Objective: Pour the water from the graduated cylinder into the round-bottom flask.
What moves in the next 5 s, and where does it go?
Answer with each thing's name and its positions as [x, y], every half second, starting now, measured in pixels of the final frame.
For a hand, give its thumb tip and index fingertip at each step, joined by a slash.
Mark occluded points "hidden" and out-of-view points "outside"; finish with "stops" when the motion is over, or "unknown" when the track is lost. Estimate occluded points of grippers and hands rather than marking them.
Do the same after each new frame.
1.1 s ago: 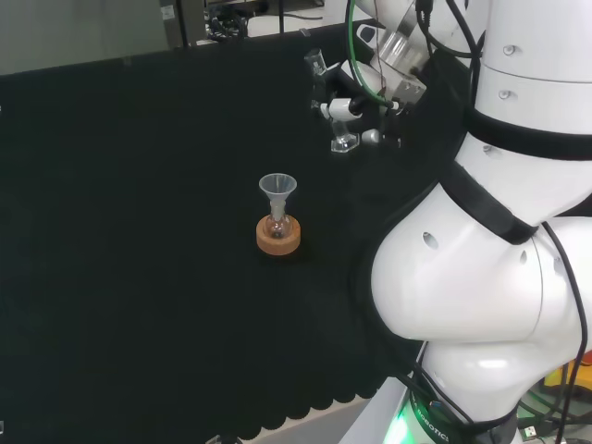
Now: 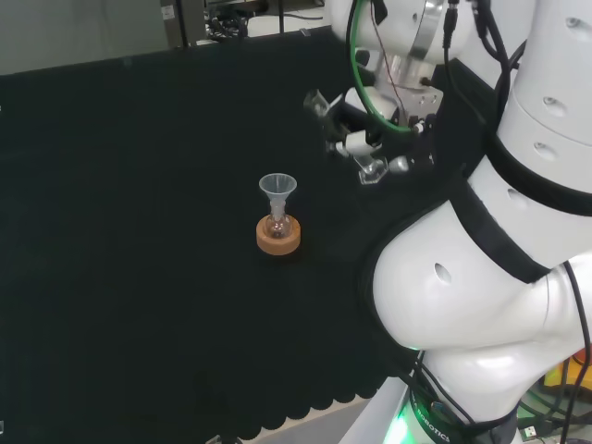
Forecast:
clear graduated cylinder: [342, 135] [343, 158] [343, 171] [341, 172] [337, 171] [332, 167] [324, 157] [331, 159] [349, 170] [344, 166] [341, 166]
white and black robot hand: [329, 147]/[327, 120] [332, 172]/[326, 149] [333, 188]/[326, 166] [331, 189]/[324, 165] [328, 189]/[320, 166] [322, 185]/[314, 164] [316, 175]/[307, 155] [323, 177]/[314, 157] [339, 188]/[329, 168] [337, 185]/[325, 166] [336, 181]/[323, 166]

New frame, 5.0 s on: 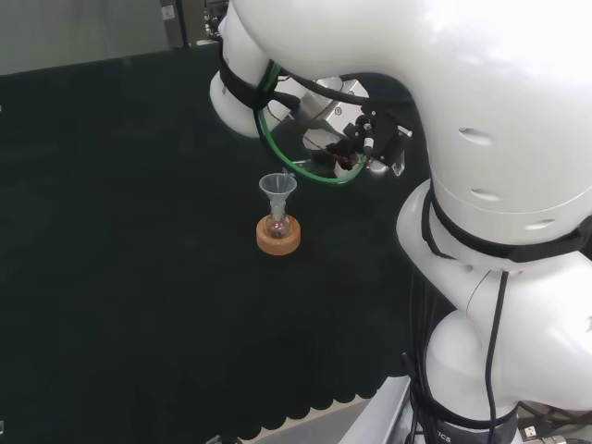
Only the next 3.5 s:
white and black robot hand: [336, 181]/[323, 166] [337, 180]/[323, 166] [338, 179]/[324, 165] [338, 177]/[324, 163] [335, 175]/[321, 161] [334, 175]/[320, 160] [334, 173]/[320, 157] [337, 169]/[325, 152]

